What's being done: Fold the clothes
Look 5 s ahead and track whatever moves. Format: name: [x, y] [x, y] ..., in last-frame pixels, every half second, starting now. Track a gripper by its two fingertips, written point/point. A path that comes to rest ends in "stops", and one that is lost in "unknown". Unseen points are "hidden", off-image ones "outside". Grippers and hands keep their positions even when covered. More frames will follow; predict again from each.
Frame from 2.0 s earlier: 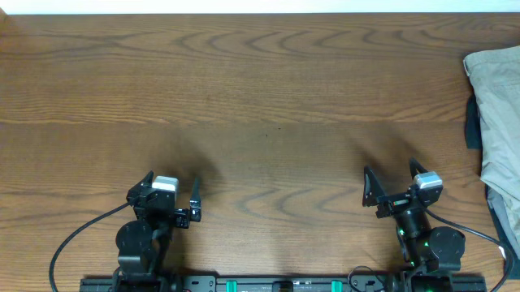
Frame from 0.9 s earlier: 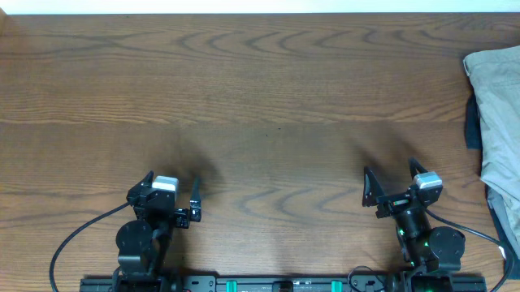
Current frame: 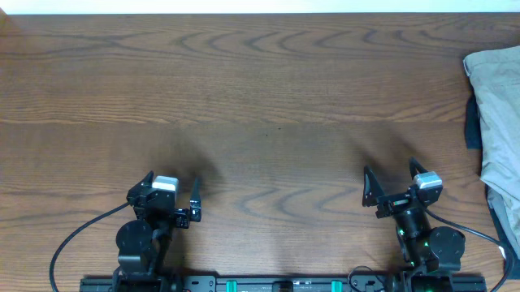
robot's left gripper: [154, 174]/[197, 181] [154, 174]/[197, 181] [154, 173]/[197, 181] [160, 163]/[203, 174] [149, 125]/[204, 153] [159, 15]/[215, 56] outside/[169, 14] [133, 46]/[173, 50] [149, 81]/[183, 79] [151, 87]/[184, 84] [149, 96]/[183, 91]
robot's right gripper: [366, 167]/[407, 159] [366, 167]/[407, 159] [366, 167]/[407, 159] [368, 165]/[410, 157] [389, 157]/[436, 147] [424, 94]/[483, 90] [433, 25]/[491, 28] [436, 48]/[486, 44] [449, 74]/[494, 71] [462, 88]/[497, 87] [479, 90]/[484, 90]

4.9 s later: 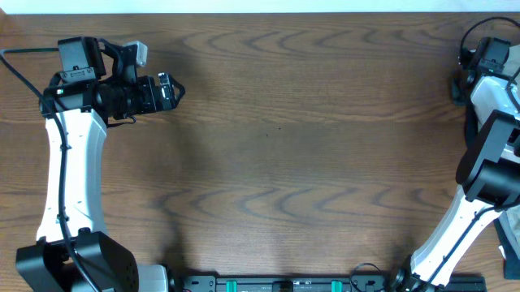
khaki shorts: [508, 136] [508, 136] [480, 124] [381, 121] [302, 118] [300, 118] [298, 119] [296, 122] [293, 125] stops
robot's left gripper: [149, 95]/[183, 90] [156, 100]/[189, 95] [155, 100]/[188, 95] [153, 101]/[187, 95] [147, 101]/[182, 94] [144, 85]/[170, 81] [184, 95]/[190, 94] [193, 120]/[197, 119] [190, 139]/[192, 139] [165, 87]/[182, 84] [160, 97]/[178, 94]
robot's right gripper: [473, 93]/[484, 91] [485, 87]/[485, 87] [434, 40]/[434, 40] [266, 80]/[267, 80] [212, 119]/[230, 104] [285, 82]/[317, 70] [368, 111]/[402, 112] [383, 142]/[405, 148] [388, 143]/[413, 151] [402, 86]/[430, 92] [381, 96]/[402, 97]

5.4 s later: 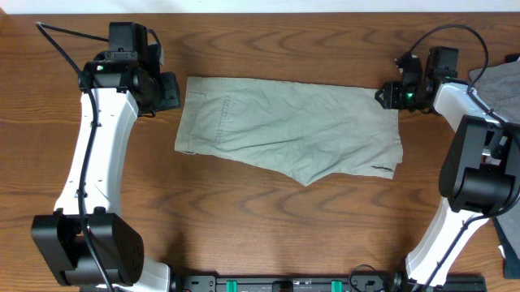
robot's left gripper: [158, 99]/[176, 96] [157, 99]/[175, 96] [155, 79]/[178, 75] [175, 81]/[195, 78] [189, 81]/[197, 79] [189, 83]/[202, 82] [185, 85]/[201, 84] [184, 84]/[199, 82] [193, 88]/[198, 87] [190, 67]/[191, 67] [190, 78]/[190, 78]
robot's right gripper: [377, 96]/[390, 97] [380, 99]/[382, 99] [380, 99]/[380, 99] [379, 99]/[379, 99] [379, 99]/[379, 99] [379, 99]/[380, 99] [379, 99]/[380, 99] [378, 100]/[380, 100] [379, 100]/[379, 100] [380, 99]/[380, 99] [386, 100]/[386, 100]

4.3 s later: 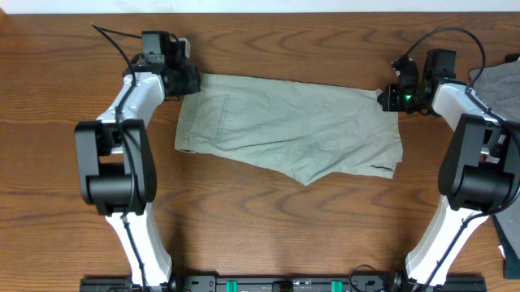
khaki shorts: [291, 126] [288, 126] [285, 126] [286, 126] [290, 125] [295, 109] [301, 90] [298, 93] [293, 111] [291, 126] [290, 133]
robot's left gripper: [193, 79]/[194, 79] [189, 73]/[190, 73] [188, 84]/[188, 84] [185, 119]/[186, 118] [188, 148]/[189, 148] [195, 128]/[195, 128] [199, 108]/[200, 107] [183, 98]/[184, 97] [178, 148]/[179, 148] [174, 171]/[175, 171] [160, 193]/[181, 187]
robot's right gripper: [380, 98]/[380, 98] [383, 101]/[383, 101] [384, 110]/[384, 110] [377, 141]/[377, 141] [378, 162]/[378, 162] [384, 130]/[384, 130] [390, 108]/[390, 108] [396, 111]/[396, 111] [394, 155]/[394, 155] [387, 200]/[387, 200] [385, 209]/[395, 214]

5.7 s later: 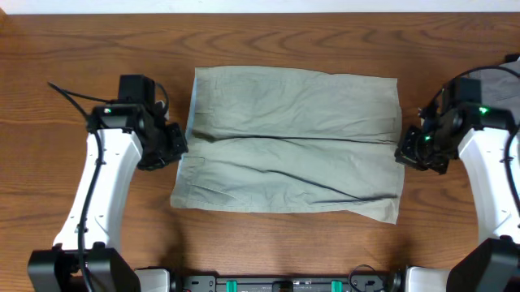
khaki shorts: [289, 142] [289, 142] [289, 144] [289, 144] [289, 144] [287, 148] [284, 154] [284, 154] [284, 151] [285, 138] [287, 125]
robot's left gripper: [178, 155]/[180, 154] [190, 174]/[191, 174] [190, 209]/[191, 209] [182, 201]/[183, 201] [186, 182]/[187, 182] [187, 217]/[188, 217] [182, 181]/[183, 181] [188, 121]/[189, 121] [197, 136]/[198, 136] [202, 106]/[202, 106] [198, 92]/[199, 92]
robot's right gripper: [397, 158]/[397, 158] [378, 161]/[378, 161] [376, 170]/[377, 170] [378, 164]/[378, 164] [379, 157]/[381, 158] [380, 157]/[381, 157] [385, 134]/[385, 134] [375, 118]/[375, 118] [370, 121]/[370, 121] [372, 93]/[372, 93] [368, 85]/[382, 86]

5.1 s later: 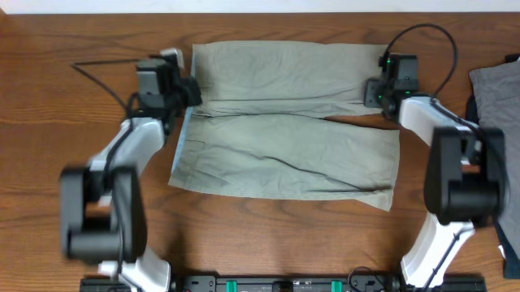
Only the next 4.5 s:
robot's left gripper: [191, 79]/[195, 79] [169, 89]/[175, 88] [172, 101]/[177, 100] [172, 104]/[177, 103] stops
robot's right gripper: [369, 89]/[388, 90] [390, 142]/[415, 149] [383, 172]/[402, 185] [370, 177]/[383, 190] [376, 211]/[376, 211] [372, 209]/[375, 212] [362, 205]/[378, 211] [376, 187]/[387, 195] [373, 191]/[384, 199] [383, 196]/[391, 201]

